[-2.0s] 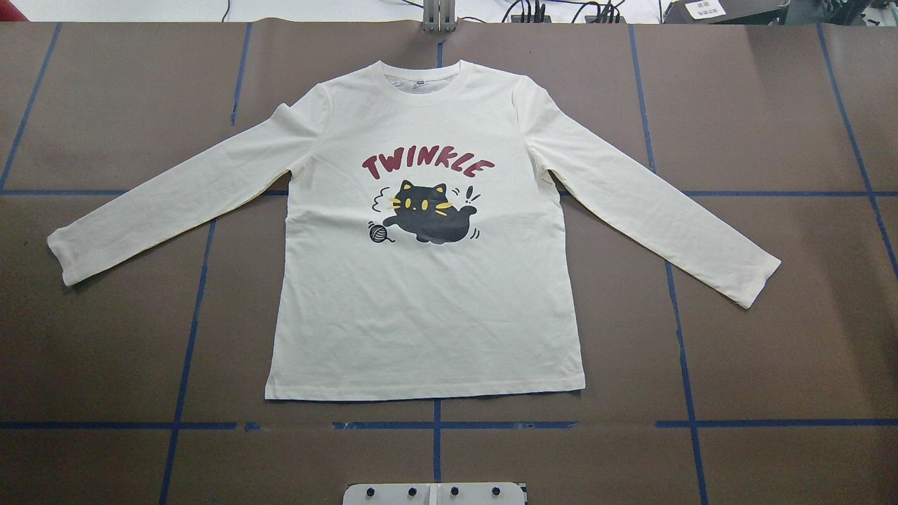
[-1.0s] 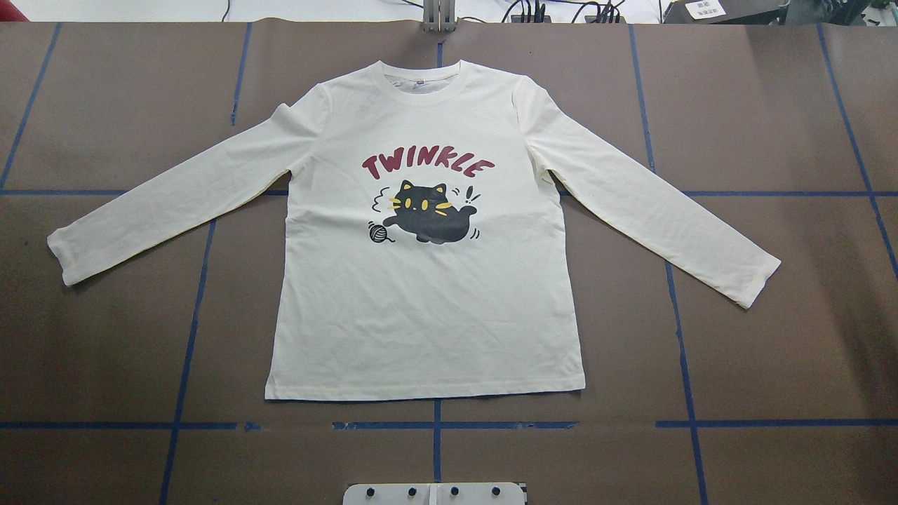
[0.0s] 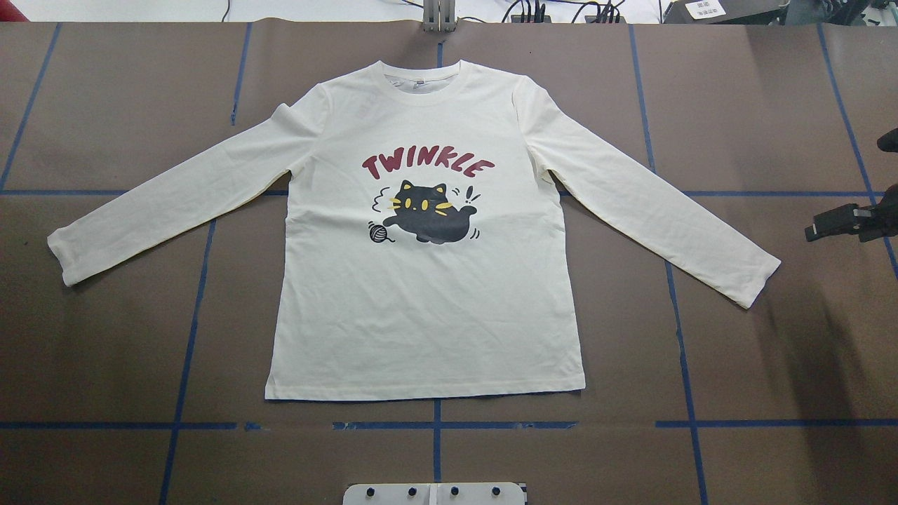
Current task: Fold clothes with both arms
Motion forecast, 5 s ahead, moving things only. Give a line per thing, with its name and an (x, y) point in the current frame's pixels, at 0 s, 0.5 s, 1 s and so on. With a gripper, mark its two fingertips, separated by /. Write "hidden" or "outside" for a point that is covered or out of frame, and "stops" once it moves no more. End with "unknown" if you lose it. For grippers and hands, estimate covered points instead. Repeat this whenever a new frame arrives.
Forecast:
white long-sleeve shirt: (420, 230) (420, 230) (420, 230) (420, 230) (420, 230) (420, 230) (419, 230) (416, 229) (407, 229) (394, 227) (392, 233)
robot's right gripper: (810, 234)/(860, 235) (746, 271)/(796, 269) (739, 280)/(788, 279) (734, 278)/(783, 277) (735, 278)/(783, 277) (739, 281)/(766, 281) (753, 274)/(753, 274) (717, 222)/(718, 222) (612, 129)/(613, 129) (432, 47)/(433, 47) (312, 153)/(313, 152)

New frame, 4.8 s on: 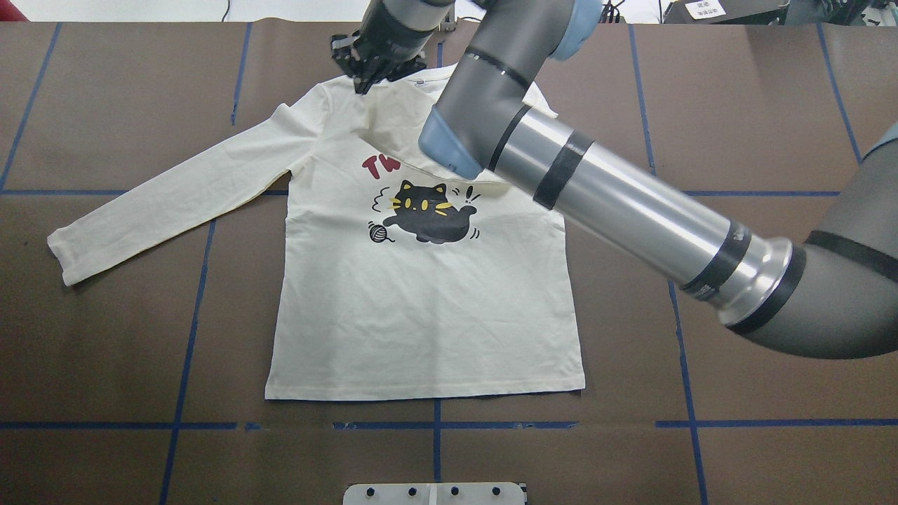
robot's left gripper: outside outside outside outside outside/(46, 194) (17, 259)/(69, 242) (30, 267)/(81, 250) (39, 261)/(87, 245) (52, 257)/(82, 247) (68, 252)/(75, 250) (97, 238)/(98, 238)
robot's right gripper: (355, 95)/(357, 95) (290, 179)/(292, 179) (280, 182)/(318, 181) (353, 148)/(408, 153) (515, 135)/(568, 136) (632, 129)/(685, 125) (649, 128)/(701, 122) (649, 127)/(702, 121) (646, 127)/(700, 122) (647, 128)/(700, 123) (659, 131)/(712, 126)

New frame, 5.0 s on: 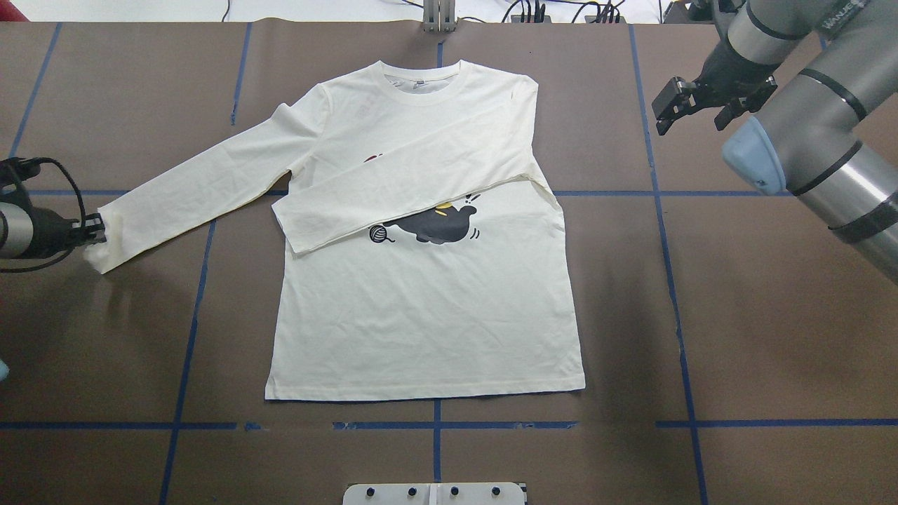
white long-sleeve shirt: (396, 234) (403, 233) (416, 233) (424, 238) stops
robot's left gripper: (101, 236)/(102, 236) (190, 176)/(191, 176) (319, 93)/(320, 92) (485, 98)/(486, 97) (536, 175)/(557, 160) (495, 202)/(545, 180) (395, 211)/(450, 201) (290, 233)/(346, 236) (272, 238)/(328, 243) stops
robot's right gripper: (661, 132)/(715, 127) (715, 143)/(769, 140) (758, 157)/(814, 156) (765, 158)/(820, 157) (762, 156)/(817, 156) (738, 165)/(793, 164) (628, 232)/(684, 237) (560, 315)/(615, 324) (549, 356)/(603, 365) (554, 369)/(608, 377) (560, 375)/(594, 380)

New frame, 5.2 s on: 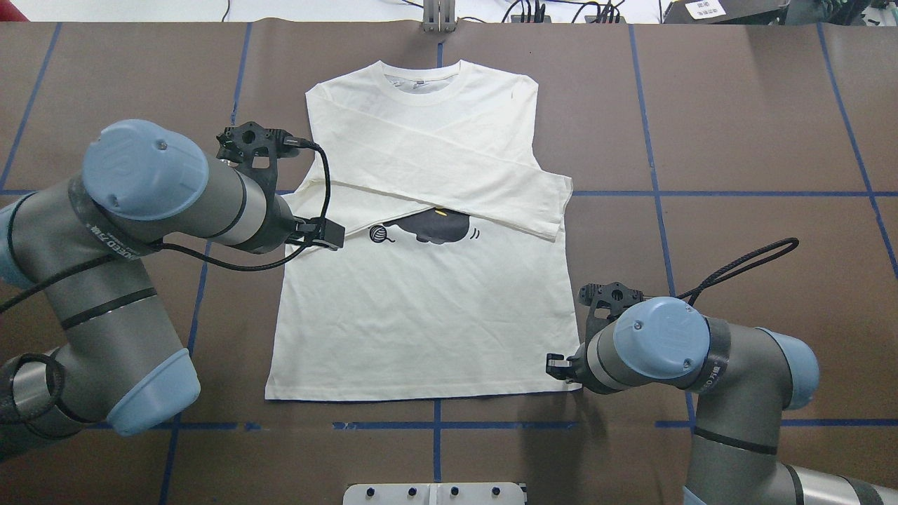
white long-sleeve shirt: (425, 238) (425, 238) (425, 238) (425, 238) (425, 238) (425, 238) (425, 238) (425, 239) (423, 245) (431, 276) (439, 307)
robot's left gripper: (277, 238)/(334, 243) (275, 240)/(332, 244) (258, 295)/(312, 285) (259, 367)/(307, 352) (262, 388)/(306, 374) (262, 388)/(301, 376) (260, 389)/(295, 378) (269, 386)/(287, 381) (276, 386)/(278, 386) (283, 401)/(284, 400) (296, 470)/(298, 470)
robot's right gripper: (567, 377)/(584, 379) (570, 375)/(571, 376) (565, 372)/(566, 372) (558, 364)/(559, 365) (555, 360)/(557, 360) (556, 357)/(557, 357) (557, 357)/(558, 357) (557, 357)/(558, 357) (558, 356)/(560, 356) (594, 374)/(595, 374) (613, 438)/(614, 439)

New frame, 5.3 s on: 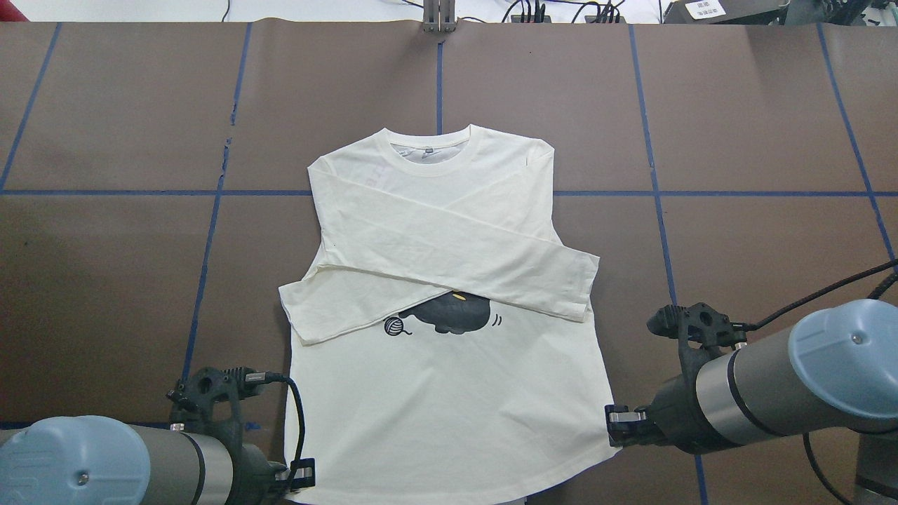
white long-sleeve shirt: (443, 325) (441, 293) (438, 260) (435, 233) (434, 223) (434, 213) stops
robot's left gripper: (295, 479)/(298, 479) (293, 406)/(295, 406) (300, 295)/(301, 295) (278, 215)/(280, 214) (286, 167)/(288, 166) (281, 160)/(282, 160) (289, 154)/(291, 154) (282, 155)/(305, 149) (263, 147)/(310, 134) stops
robot's right gripper: (612, 438)/(614, 438) (599, 341)/(600, 341) (586, 249)/(587, 249) (582, 189)/(583, 189) (551, 138)/(552, 139) (559, 111)/(560, 112) (553, 107)/(554, 107) (538, 114)/(558, 122) (533, 137)/(578, 153) (544, 221)/(590, 232) (549, 242)/(580, 248)

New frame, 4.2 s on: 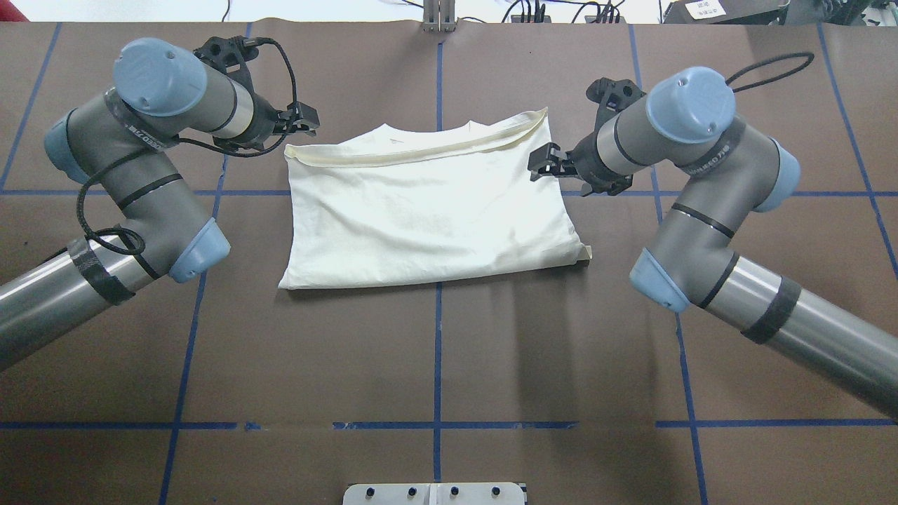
white long-sleeve shirt: (431, 208) (431, 208) (431, 208) (452, 223) (512, 285) (546, 331) (546, 331) (545, 330) (544, 329) (525, 319) (457, 271)
robot's left gripper: (264, 145)/(311, 132) (265, 145)/(313, 132) (266, 146)/(313, 132) (269, 145)/(317, 132) (275, 146)/(323, 133) (290, 163)/(338, 147) (334, 263)/(377, 240) (354, 311)/(388, 291) (375, 312)/(387, 305) (363, 270)/(365, 269) (340, 167)/(342, 167)
robot's right gripper: (535, 178)/(581, 191) (544, 237)/(588, 246) (559, 241)/(570, 243) (577, 264)/(580, 264) (631, 414)/(634, 414) (606, 441)/(636, 442) (579, 300)/(630, 314) (582, 263)/(632, 281) (584, 257)/(634, 275) (586, 255)/(636, 272) (590, 249)/(639, 268)

